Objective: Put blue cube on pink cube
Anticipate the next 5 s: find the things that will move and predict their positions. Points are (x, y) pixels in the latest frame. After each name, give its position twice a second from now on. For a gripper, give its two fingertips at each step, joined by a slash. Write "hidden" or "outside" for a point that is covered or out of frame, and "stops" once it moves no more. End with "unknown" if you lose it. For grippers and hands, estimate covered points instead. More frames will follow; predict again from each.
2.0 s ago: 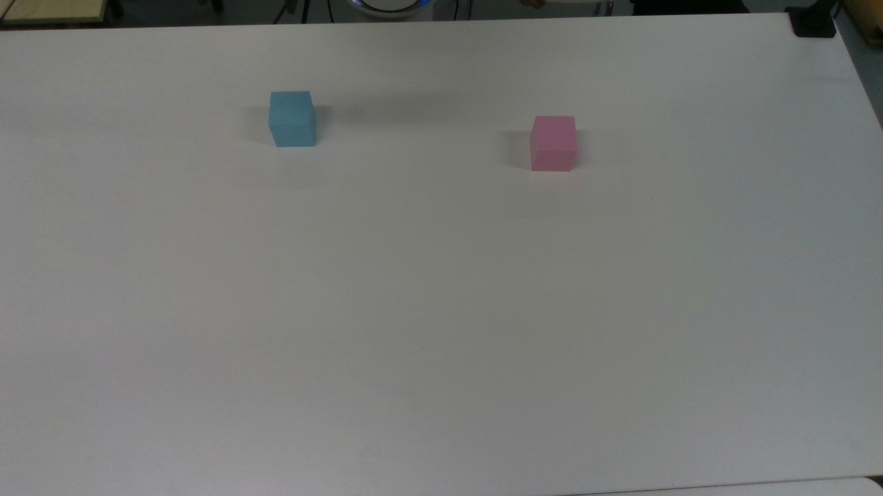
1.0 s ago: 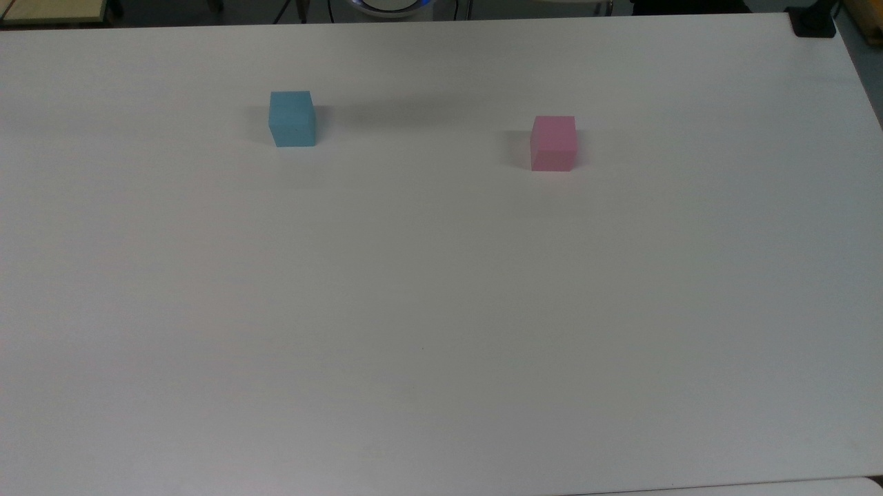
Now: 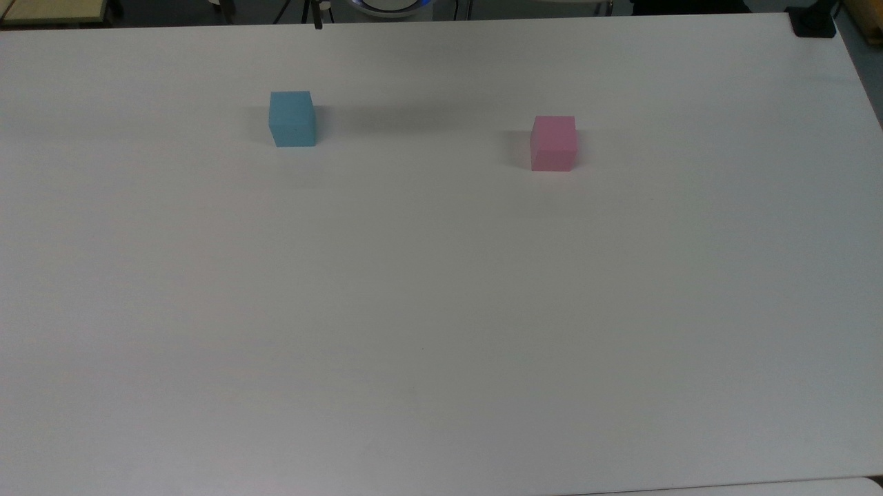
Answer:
gripper: (242, 47)/(315, 51) (241, 46)/(314, 50) (242, 46)/(315, 50) (242, 45)/(314, 51) (235, 41)/(308, 49) (229, 31)/(301, 39) (222, 23)/(289, 22) (251, 65)/(311, 65) (261, 92)/(316, 95) (265, 116)/(318, 120) (275, 122)/(328, 126)

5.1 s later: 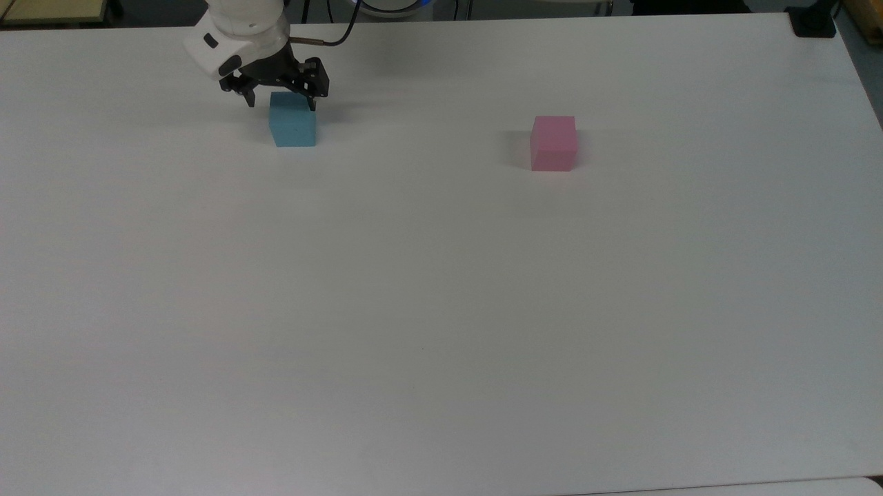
blue cube: (292, 118) (292, 119) (290, 108) (288, 66) (304, 39) (361, 39) (453, 51) (530, 78) (552, 99) (556, 113) (559, 118)
gripper: (276, 124)/(328, 127) (283, 136)/(333, 138) (292, 129)/(325, 133) (289, 85)/(325, 88) (276, 57)/(316, 60) (341, 65)/(381, 66) (440, 69)/(481, 66) (516, 103)/(554, 101) (537, 121)/(574, 119) (543, 136)/(579, 135) (550, 135)/(585, 135)

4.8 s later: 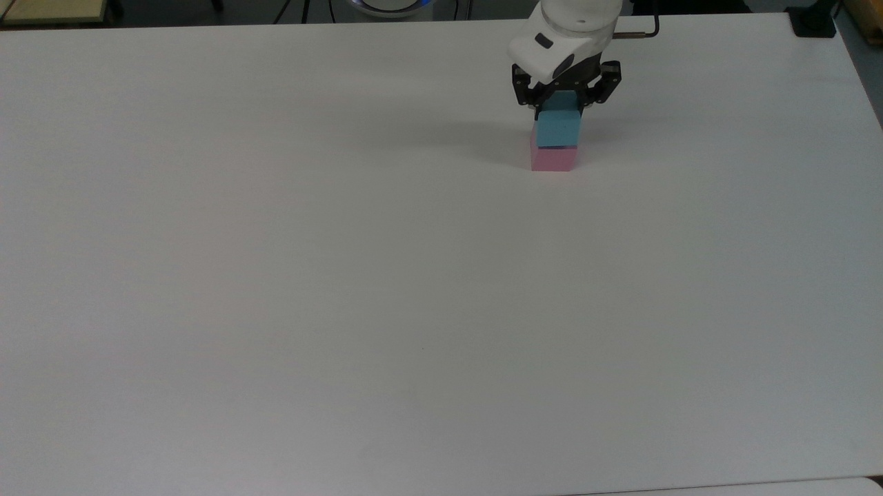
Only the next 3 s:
gripper: (547, 136)/(583, 136) (534, 135)/(589, 139) (514, 137)/(574, 145) (413, 108)/(477, 126) (306, 88)/(370, 108) (208, 44)/(281, 47) (204, 12)/(277, 17)

